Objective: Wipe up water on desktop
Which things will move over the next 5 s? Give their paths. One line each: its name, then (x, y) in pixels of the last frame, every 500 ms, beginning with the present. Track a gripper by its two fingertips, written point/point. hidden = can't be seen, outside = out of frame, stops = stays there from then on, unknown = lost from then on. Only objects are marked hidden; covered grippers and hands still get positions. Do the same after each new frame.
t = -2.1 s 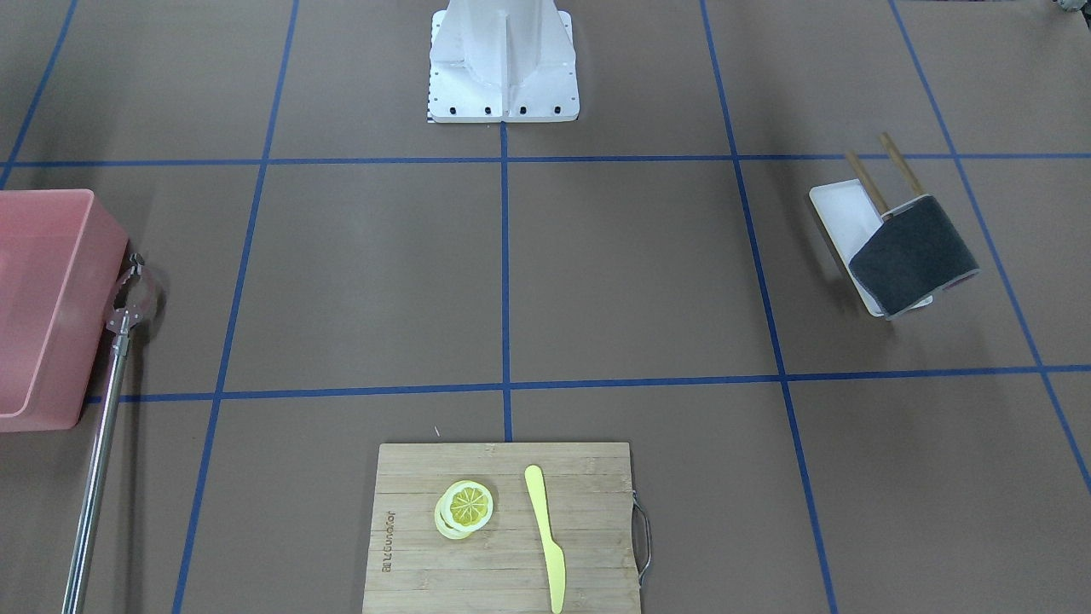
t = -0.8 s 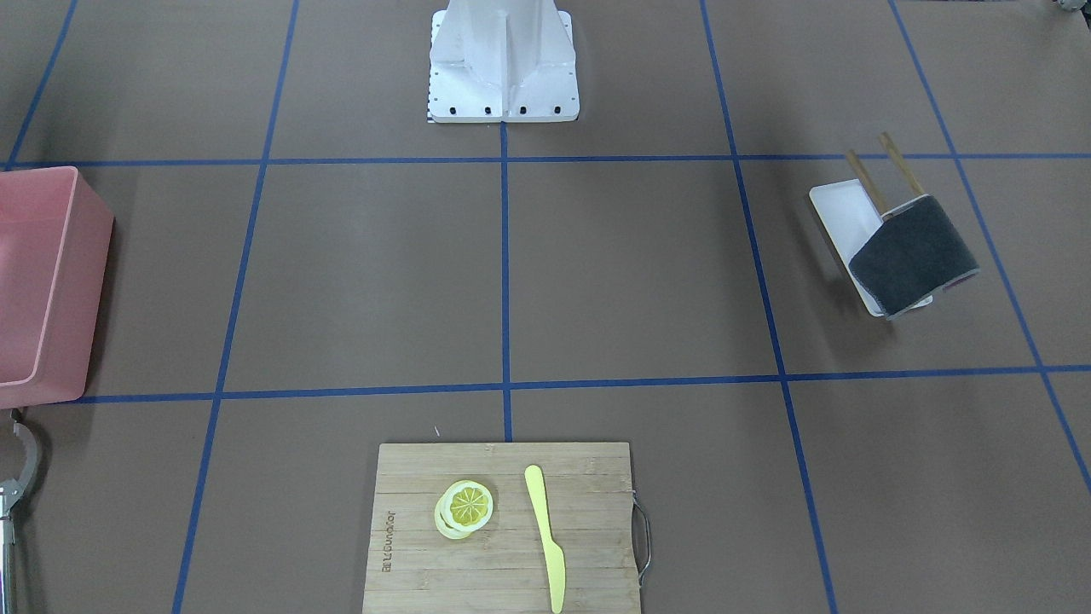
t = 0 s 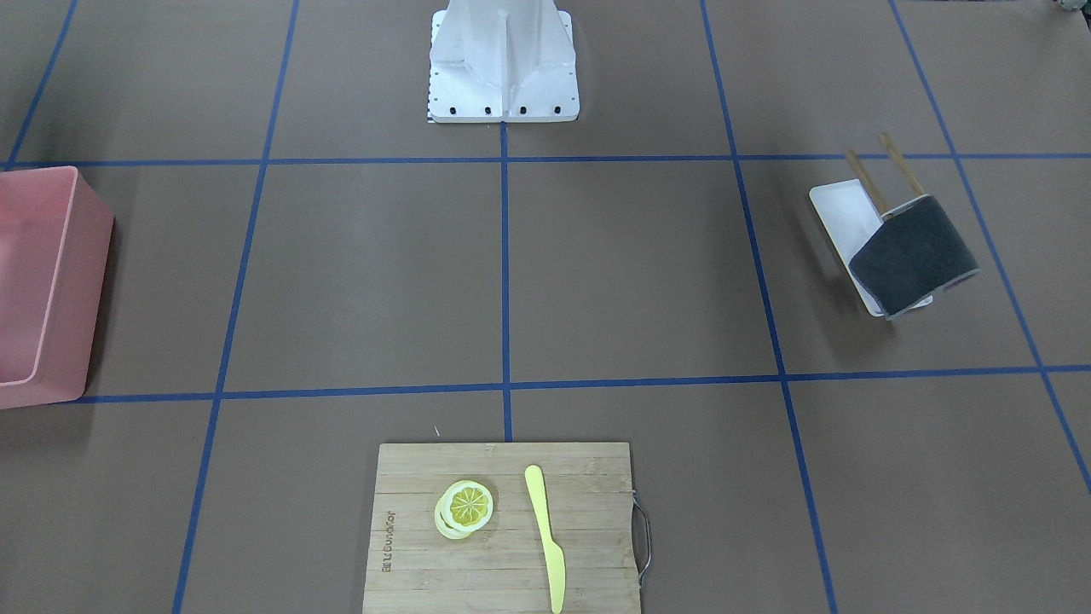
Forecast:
robot's left gripper: outside outside/(1060, 239) (1025, 235)/(976, 226) (991, 236)/(947, 229) (970, 239)/(947, 235) (966, 240)/(948, 236) (964, 240)/(948, 236) (958, 240)/(952, 238) (955, 238)/(954, 238) (953, 231)/(952, 231) (978, 248)/(978, 248)

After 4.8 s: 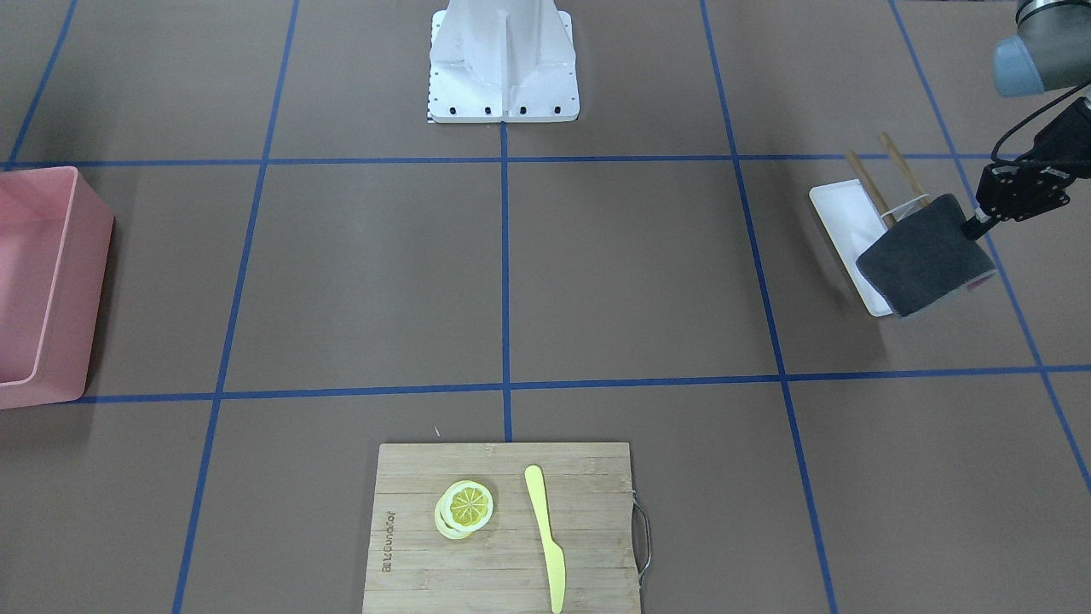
dark grey cloth: (926, 258) (916, 289) (906, 320) (827, 325) (723, 308) (630, 281) (581, 248) (532, 215) (513, 205) (507, 206) (502, 206)
robot's left gripper: (966, 236)/(966, 236) (982, 265)/(982, 265) (959, 295)/(958, 295) (860, 305)/(860, 305) (758, 286)/(757, 285) (636, 249)/(635, 249) (569, 219)/(569, 219) (539, 186)/(539, 186) (516, 162)/(516, 161) stops
robot's right gripper: outside outside outside (136, 265)/(62, 308) (338, 267)/(272, 309) (446, 236)/(387, 276) (502, 210)/(446, 245) (506, 214)/(456, 243) (506, 214)/(456, 243) (491, 230)/(473, 241) (477, 236)/(476, 237)

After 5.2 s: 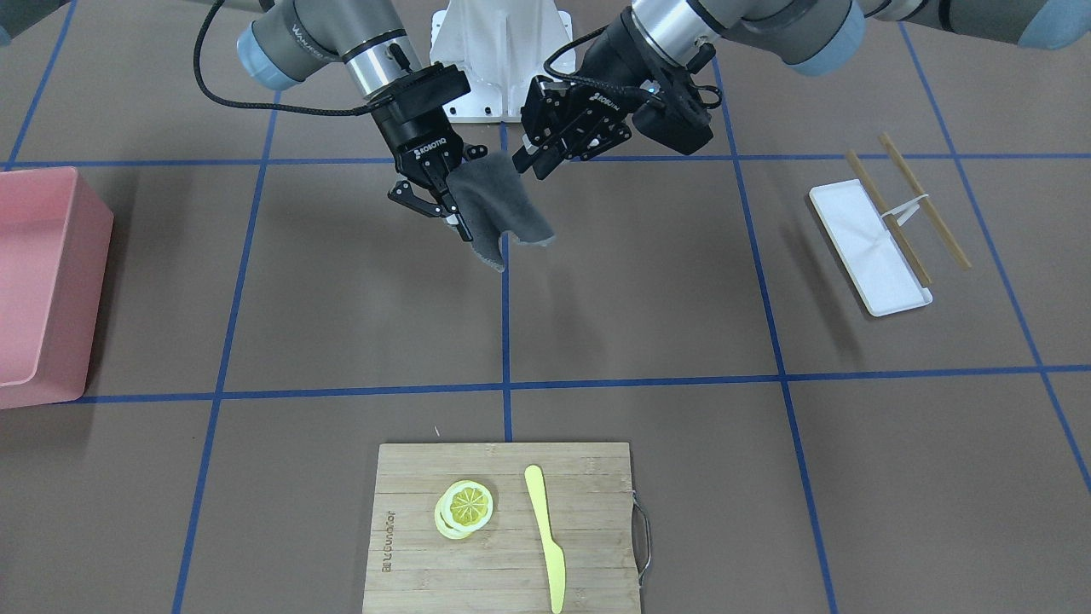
dark grey cloth: (499, 206) (448, 239) (396, 272) (324, 298) (238, 315) (256, 305) (273, 296) (327, 288) (412, 282) (496, 276) (424, 272)
robot's left gripper: (529, 169)/(524, 168) (655, 226)/(600, 205) (838, 288)/(766, 266) (1081, 303)/(986, 285) outside outside outside stops
robot's right gripper: (473, 240)/(471, 241) (448, 260)/(446, 261) (388, 294)/(386, 294) (294, 326)/(291, 326) (186, 323)/(184, 324) (99, 295)/(97, 296) (167, 285)/(165, 286) (336, 271)/(334, 271) (463, 270)/(461, 270) (478, 262)/(477, 262) (360, 245)/(359, 245)

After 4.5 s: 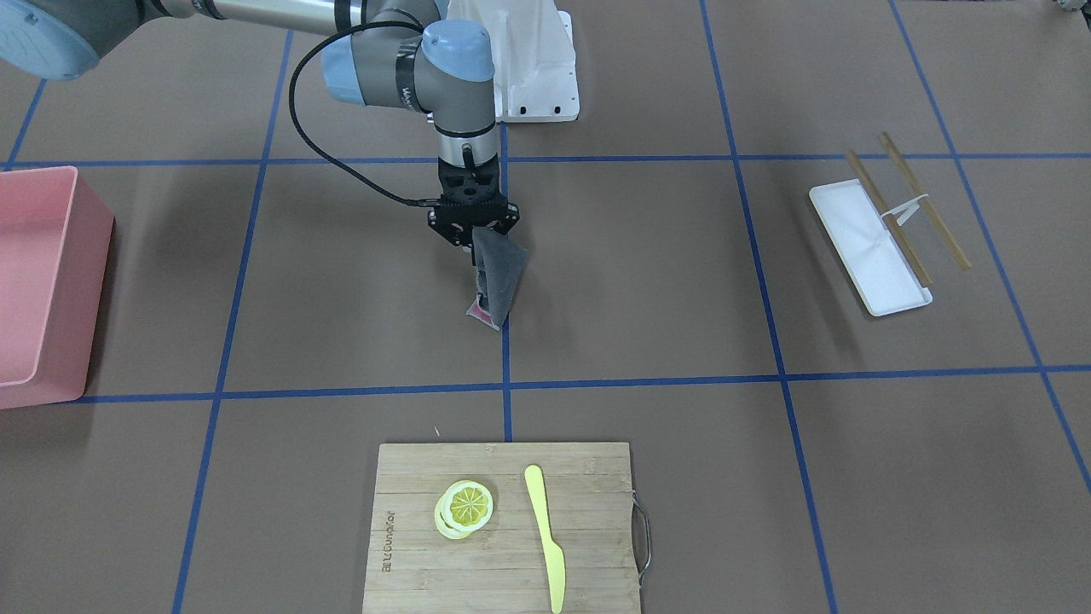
dark grey cloth: (496, 276) (425, 272) (353, 268) (310, 266) (390, 272) (470, 278) (467, 279) (421, 278) (347, 281) (273, 284) (311, 280)
robot's right gripper: (479, 262)/(477, 262) (361, 246)/(359, 245) (255, 241)/(254, 241) (261, 245)/(259, 245) (368, 260)/(367, 260) (471, 270)/(469, 269) (469, 265)/(467, 265) (371, 268)/(369, 268) (245, 256)/(243, 256) (184, 261)/(182, 261) (291, 299)/(289, 299)

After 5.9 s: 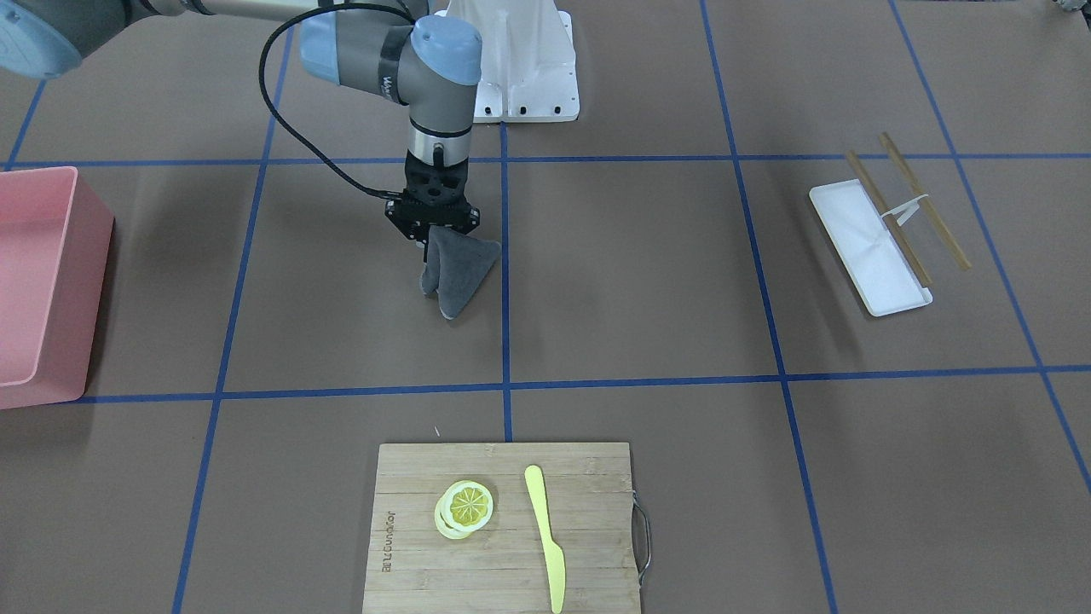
dark grey cloth: (457, 269) (371, 275) (315, 283) (326, 298) (337, 312) (357, 310) (325, 296) (293, 282) (165, 233) hidden hidden
robot's right gripper: (431, 260)/(429, 260) (346, 265)/(344, 265) (219, 262)/(217, 262) (183, 271)/(181, 271) (293, 314)/(291, 314) (430, 312)/(428, 312) (446, 311)/(445, 311) (302, 283)/(300, 283) (119, 211)/(116, 211) outside outside

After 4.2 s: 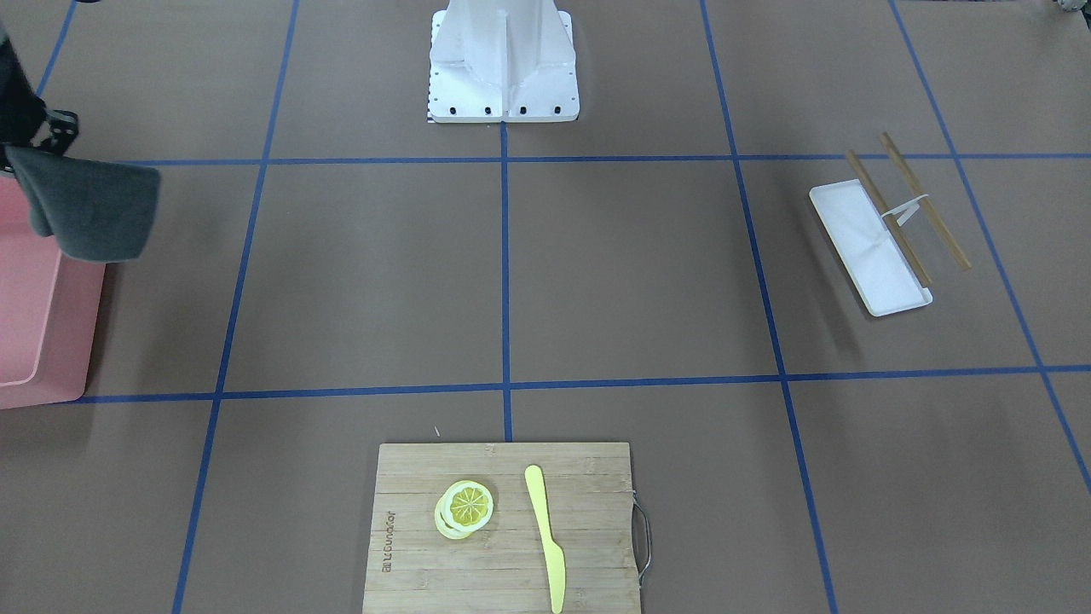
dark grey cloth: (90, 205) hidden hidden hidden (20, 266) stops
robot's right gripper: (35, 187)/(32, 187) outside outside outside outside outside outside outside outside outside outside

